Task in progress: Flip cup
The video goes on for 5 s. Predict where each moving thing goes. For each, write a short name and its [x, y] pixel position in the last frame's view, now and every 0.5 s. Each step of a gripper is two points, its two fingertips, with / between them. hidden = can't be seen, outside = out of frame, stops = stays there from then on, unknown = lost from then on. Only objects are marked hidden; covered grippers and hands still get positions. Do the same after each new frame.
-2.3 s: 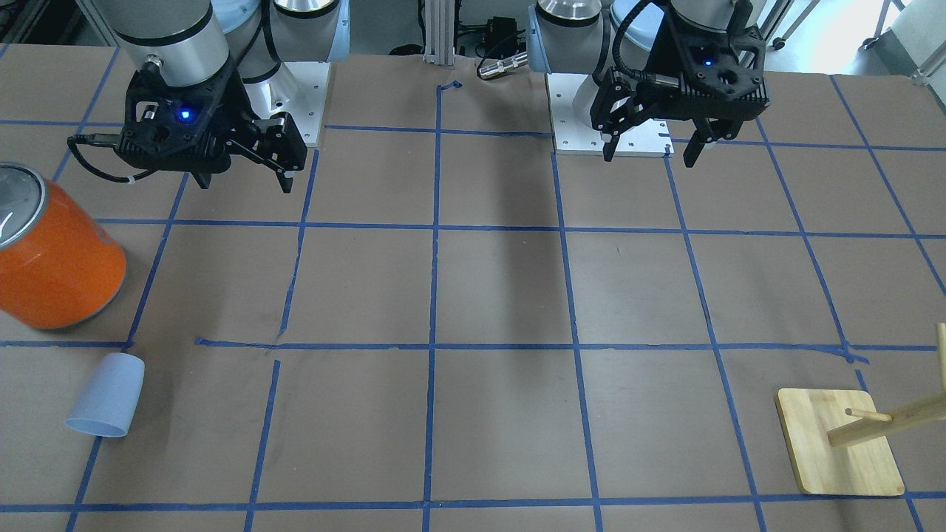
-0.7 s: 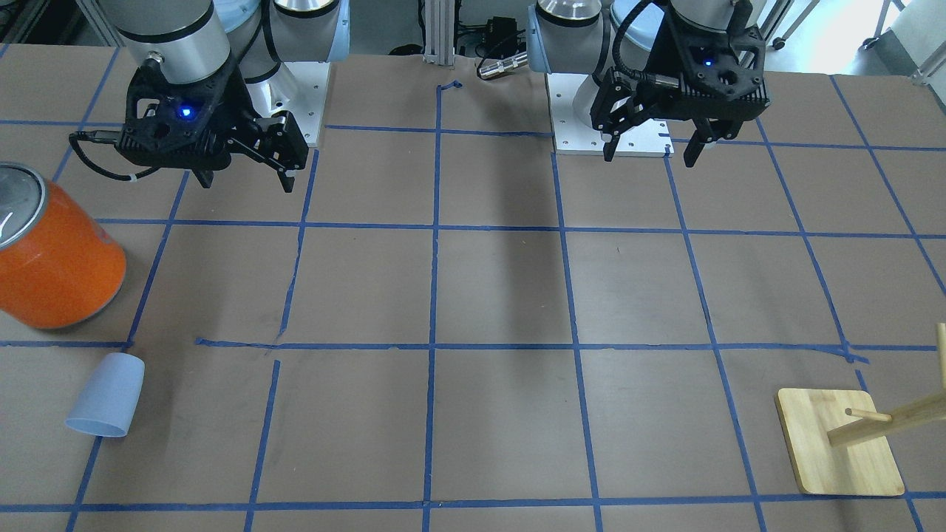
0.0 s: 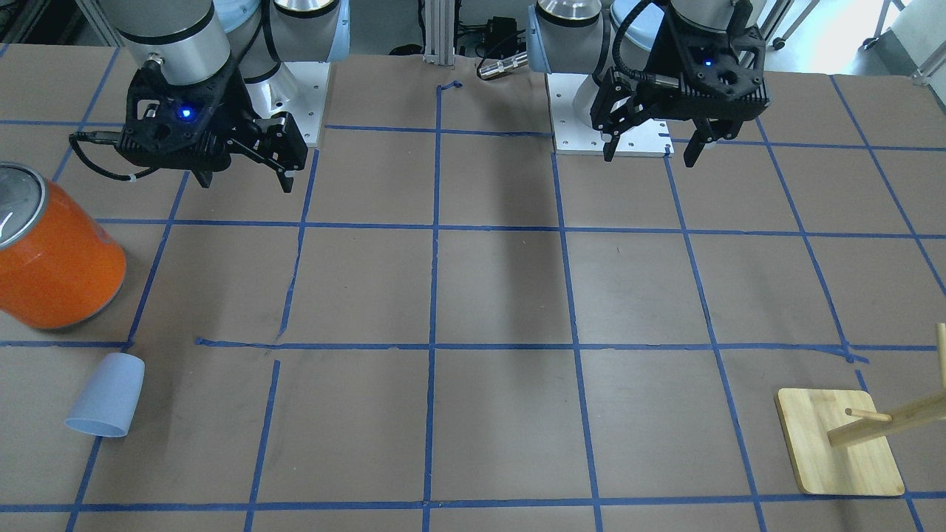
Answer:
light blue cup: [106, 395] [106, 395] [106, 395] [106, 395] [106, 395] [136, 399] [175, 405] [214, 411] [341, 392] [412, 375] [469, 359]
robot's right gripper: [287, 186]/[212, 181] [269, 203]/[191, 198] [145, 275]/[73, 258] [99, 358]/[35, 342] [118, 392]/[58, 382] [135, 400]/[82, 395] [143, 402]/[94, 399] [224, 389]/[169, 406] [363, 358]/[323, 394] [429, 359]/[417, 403] [478, 340]/[482, 382]

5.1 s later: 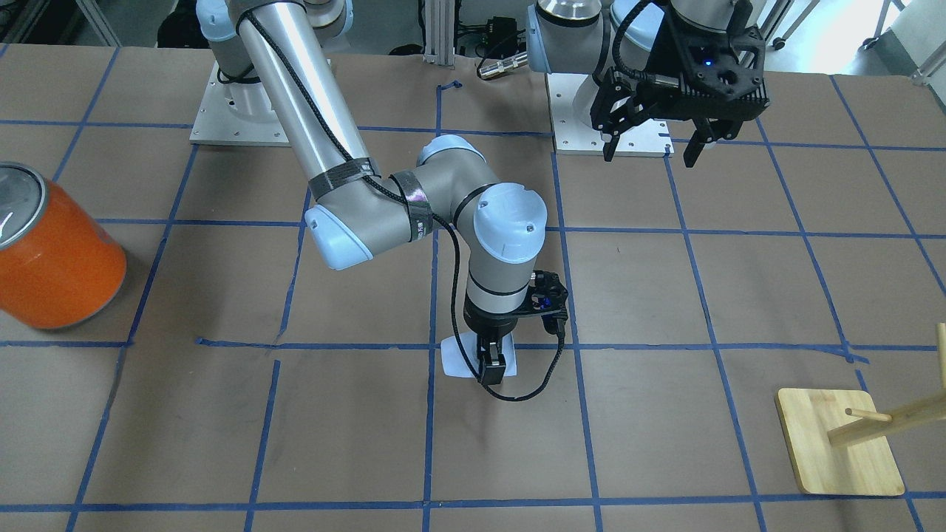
robot's left gripper: [683, 164]/[610, 159] [683, 164]/[609, 159] [681, 165]/[608, 160] [672, 169]/[600, 162] [633, 199]/[568, 181] [603, 248]/[554, 220] [588, 294]/[555, 261] [560, 326]/[538, 289] [550, 359]/[533, 326] [537, 351]/[523, 333] [526, 355]/[516, 341]
robot's right gripper: [479, 337]/[484, 379] [473, 328]/[478, 369] [471, 319]/[476, 368] [436, 308]/[433, 361] [346, 268]/[321, 325] [239, 238]/[183, 293] [163, 221]/[76, 260] [171, 218]/[78, 228] [204, 216]/[124, 206] [223, 219]/[146, 207] [224, 219]/[147, 207]

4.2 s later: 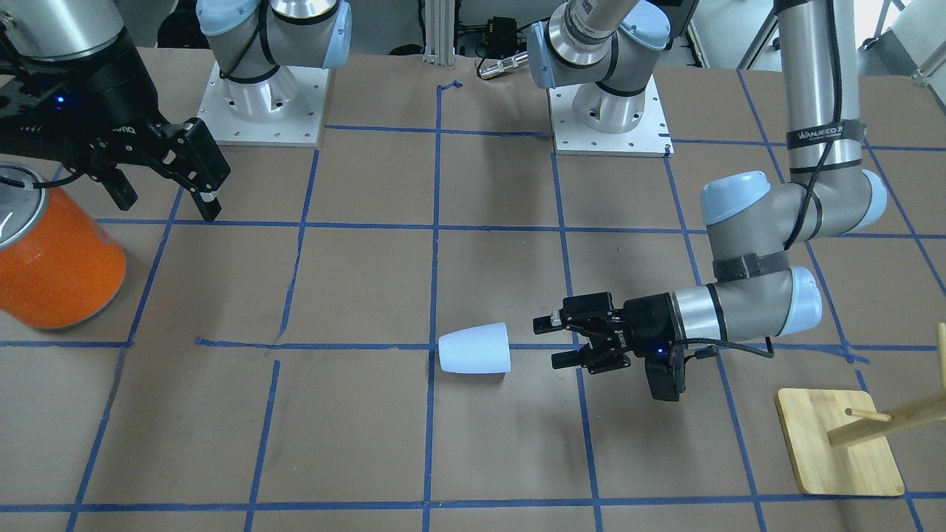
light blue cup: [475, 349] [475, 349] [475, 349] [475, 349] [475, 349] [472, 350] [469, 351] [495, 356] [551, 365] [606, 374] [670, 391]
robot's left gripper: [545, 356]/[529, 331] [530, 354]/[520, 339] [518, 352]/[508, 339] [507, 350]/[497, 338] [496, 349]/[487, 339] [487, 351]/[480, 343] [484, 351]/[483, 350] [483, 350]/[482, 349] [523, 368]/[521, 368] [606, 369]/[604, 369] [676, 384]/[673, 383]

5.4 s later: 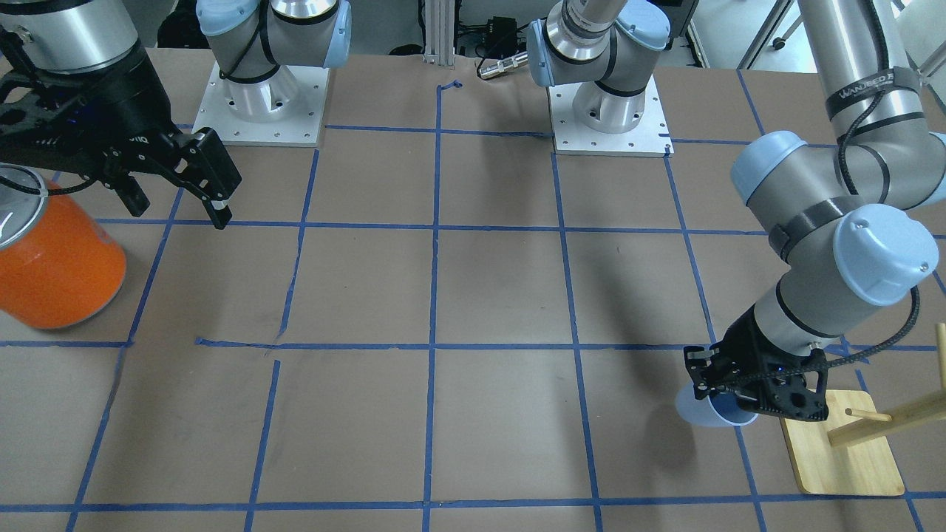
robot's left gripper: [700, 394]/[697, 393] [703, 404]/[699, 403] [695, 407]/[692, 406] [698, 407]/[681, 403] [712, 406]/[666, 398] [713, 377]/[652, 367] [705, 290]/[638, 281] [665, 207]/[594, 197] [680, 161]/[605, 152] [702, 177]/[624, 170] [697, 195]/[618, 187]
robot's right gripper: [223, 224]/[146, 212] [223, 226]/[146, 214] [224, 226]/[147, 214] [224, 226]/[147, 214] [222, 225]/[145, 213] [219, 218]/[141, 206] [222, 210]/[144, 198] [223, 209]/[146, 198] [223, 209]/[145, 197] [224, 209]/[145, 201] [230, 204]/[148, 201]

